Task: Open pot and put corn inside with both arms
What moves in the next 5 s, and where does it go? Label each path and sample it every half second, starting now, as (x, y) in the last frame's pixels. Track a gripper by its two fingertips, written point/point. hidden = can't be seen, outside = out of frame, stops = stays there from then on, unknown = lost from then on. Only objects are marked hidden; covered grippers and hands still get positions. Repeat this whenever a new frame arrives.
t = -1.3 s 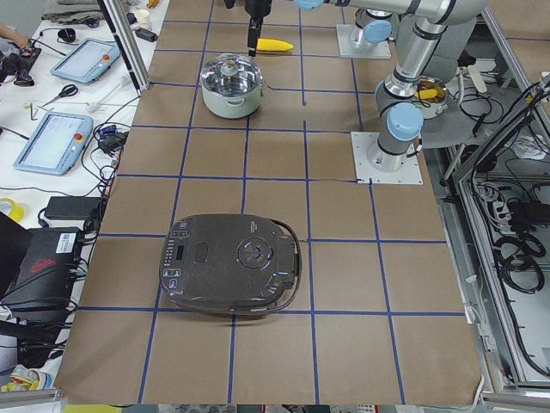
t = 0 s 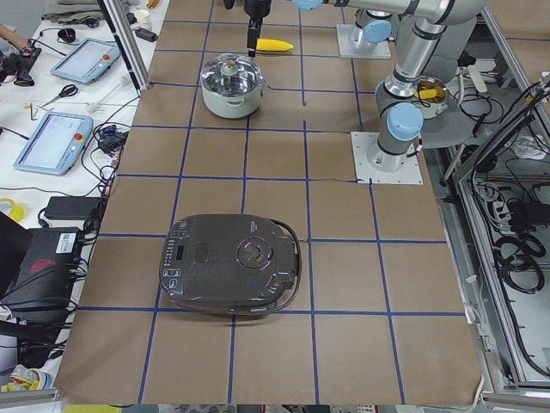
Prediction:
glass pot lid: (231, 73) (231, 73) (231, 73) (231, 73) (231, 73) (231, 73) (231, 73) (231, 73) (226, 79) (219, 87) (215, 104)
left gripper: (252, 57)/(250, 47) (252, 57)/(250, 47) (240, 56)/(239, 47) (229, 57)/(229, 48) (228, 63)/(229, 53) (228, 68)/(228, 59) (227, 73)/(228, 64) (228, 72)/(228, 67) (224, 78)/(224, 73) (219, 86)/(218, 80) (215, 102)/(215, 97)

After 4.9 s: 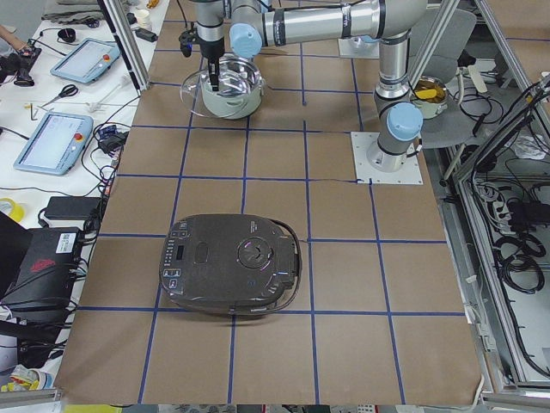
glass pot lid: (214, 93) (219, 136) (224, 167) (229, 175) (233, 178) (234, 178) stops
yellow corn cob: hidden (247, 23) (238, 30) (232, 49) (232, 65) hidden hidden hidden hidden hidden (229, 88)
left gripper: (215, 91)/(214, 86) (217, 136)/(217, 130) (222, 166)/(222, 160) (227, 174)/(227, 168) (230, 177)/(230, 171) (230, 174)/(230, 167) (227, 169)/(227, 160) (225, 163)/(224, 153) (229, 131)/(228, 121) (235, 91)/(233, 81) (240, 61)/(239, 51)
right gripper: (268, 34)/(268, 29) (250, 29)/(250, 24) (233, 34)/(233, 28) (228, 52)/(227, 46) (228, 68)/(227, 62) (228, 72)/(227, 66) (227, 67)/(226, 60) (225, 62)/(225, 54) outside outside outside

